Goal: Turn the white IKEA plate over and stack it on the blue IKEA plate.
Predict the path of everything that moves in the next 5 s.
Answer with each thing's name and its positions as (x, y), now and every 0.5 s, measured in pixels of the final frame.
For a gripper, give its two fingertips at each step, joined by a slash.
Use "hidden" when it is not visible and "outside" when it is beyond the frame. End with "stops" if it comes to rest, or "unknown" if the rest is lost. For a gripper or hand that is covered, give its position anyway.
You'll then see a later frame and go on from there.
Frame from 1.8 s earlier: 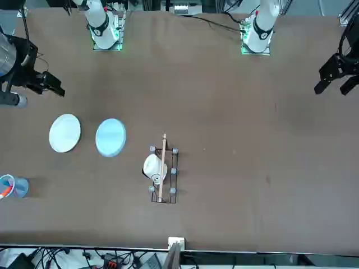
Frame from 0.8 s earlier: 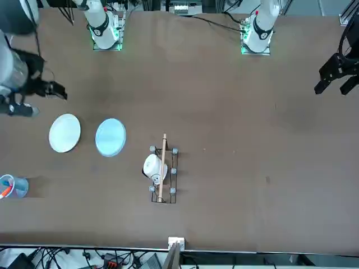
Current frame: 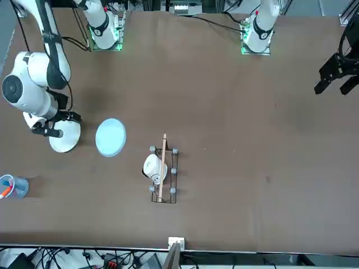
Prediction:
white plate: (65, 133) (65, 133) (65, 133) (65, 133) (63, 131) (66, 127) (75, 121) (87, 115) (99, 107) (110, 110) (115, 116)
left gripper: (81, 117)/(80, 120) (86, 122)/(84, 126) (86, 125)/(81, 127) (84, 126)/(79, 127) (80, 125)/(77, 127) (78, 121)/(76, 123) (83, 113)/(81, 115) (86, 103)/(85, 105) (90, 91)/(90, 95) (97, 92)/(97, 96) (102, 99)/(102, 103)

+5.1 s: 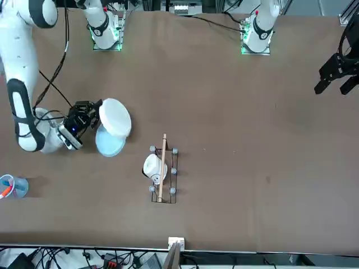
white plate: (116, 118) (117, 126) (114, 129) (114, 132) (112, 134) (110, 138) stops
left gripper: (103, 101)/(103, 105) (105, 109)/(105, 114) (104, 113)/(104, 117) (101, 113)/(101, 134) (96, 115)/(98, 135) (87, 120)/(91, 137) (74, 127)/(76, 146) (62, 132)/(61, 152) (66, 135)/(57, 151) (80, 139)/(67, 148) (89, 138)/(78, 144)

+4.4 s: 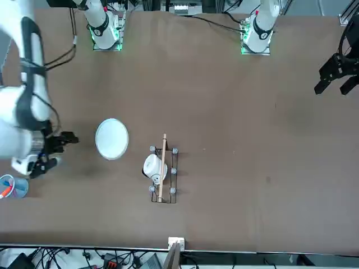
left gripper: (78, 140)/(64, 149) (87, 138)/(75, 145) (96, 137)/(87, 141) (104, 136)/(98, 137) (102, 134)/(98, 136) (98, 132)/(96, 134) (86, 128)/(85, 132) (69, 113)/(68, 117) (55, 99)/(54, 103) (55, 91)/(54, 95) (58, 86)/(57, 90)

